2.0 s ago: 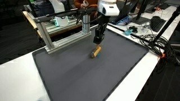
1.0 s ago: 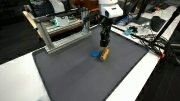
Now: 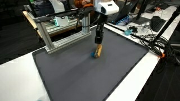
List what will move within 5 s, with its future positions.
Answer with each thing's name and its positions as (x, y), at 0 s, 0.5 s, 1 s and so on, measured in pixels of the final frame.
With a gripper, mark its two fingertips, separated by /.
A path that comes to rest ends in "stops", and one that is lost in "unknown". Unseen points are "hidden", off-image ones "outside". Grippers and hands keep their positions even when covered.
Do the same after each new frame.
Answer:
wooden hand roller: (98, 51) (96, 51) (95, 51) (95, 51) (94, 51) (94, 51) (93, 51) (92, 50) (92, 50) (93, 49) (94, 48)
gripper: (99, 40)/(100, 36) (97, 41)/(99, 38) (95, 42)/(97, 38) (95, 43)/(97, 39) (95, 43)/(97, 39) (95, 43)/(97, 39) (94, 43)/(97, 39) (92, 43)/(95, 39) (96, 39)/(98, 36) (95, 41)/(98, 38) (94, 37)/(97, 35)

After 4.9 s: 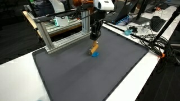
wooden hand roller: (94, 48) (94, 48) (94, 49) (95, 50) (96, 51) (96, 52) (98, 52) (104, 50) (105, 48) (102, 48) (101, 49)
gripper: (94, 37)/(97, 35) (94, 37)/(97, 35) (94, 38)/(97, 35) (94, 40)/(97, 37) (96, 41)/(99, 38) (97, 41)/(100, 38) (99, 42)/(102, 39) (103, 39)/(106, 36) (107, 32)/(109, 29) (102, 36)/(104, 33) (101, 38)/(103, 35)

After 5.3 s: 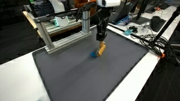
wooden hand roller: (101, 49) (101, 49) (101, 49) (100, 50) (97, 51) (95, 52) (94, 52) (93, 52) (92, 52) (90, 51) (94, 50)
gripper: (101, 38)/(103, 35) (101, 38)/(103, 35) (101, 38)/(103, 35) (101, 38)/(103, 35) (96, 40)/(99, 37) (94, 42)/(97, 39) (93, 42)/(96, 39) (93, 42)/(96, 39) (92, 42)/(95, 39) (90, 42)/(93, 39) (96, 39)/(99, 36)

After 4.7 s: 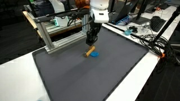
wooden hand roller: (90, 51) (95, 49) (96, 50) (95, 50) (95, 51) (96, 51) (96, 51) (96, 51) (97, 52) (97, 52) (100, 54)
gripper: (91, 42)/(94, 39) (97, 37)/(100, 35) (96, 39)/(99, 36) (95, 40)/(98, 38) (96, 41)/(99, 38) (96, 41)/(99, 38) (96, 42)/(99, 39) (96, 42)/(99, 39) (96, 42)/(100, 39) (97, 42)/(100, 39) (98, 43)/(102, 40)

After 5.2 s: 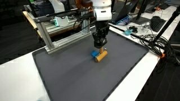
wooden hand roller: (101, 55) (100, 48) (98, 41) (97, 35) (93, 36) (93, 36) (93, 38) (95, 46) (95, 48) (95, 50) (95, 50)
gripper: (99, 45)/(103, 42) (105, 42)/(109, 39) (99, 29)/(102, 26) (96, 24)/(97, 20) (94, 24)/(94, 20) (94, 24)/(91, 21) (94, 26)/(92, 22) (97, 35)/(94, 32) (97, 40)/(93, 37) (97, 41)/(93, 38) (98, 41)/(94, 38)

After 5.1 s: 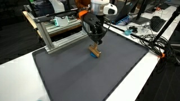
wooden hand roller: (95, 50) (95, 50) (97, 50) (100, 43) (102, 38) (100, 42) (99, 49) (98, 53) (97, 54) (96, 55) (95, 56)
gripper: (98, 41)/(94, 38) (99, 41)/(94, 38) (100, 41)/(96, 38) (103, 38)/(99, 35) (103, 23)/(98, 21) (100, 30)/(96, 28) (99, 39)/(95, 36) (99, 44)/(96, 40) (98, 44)/(95, 41) (94, 46)/(92, 42) (93, 46)/(91, 42)

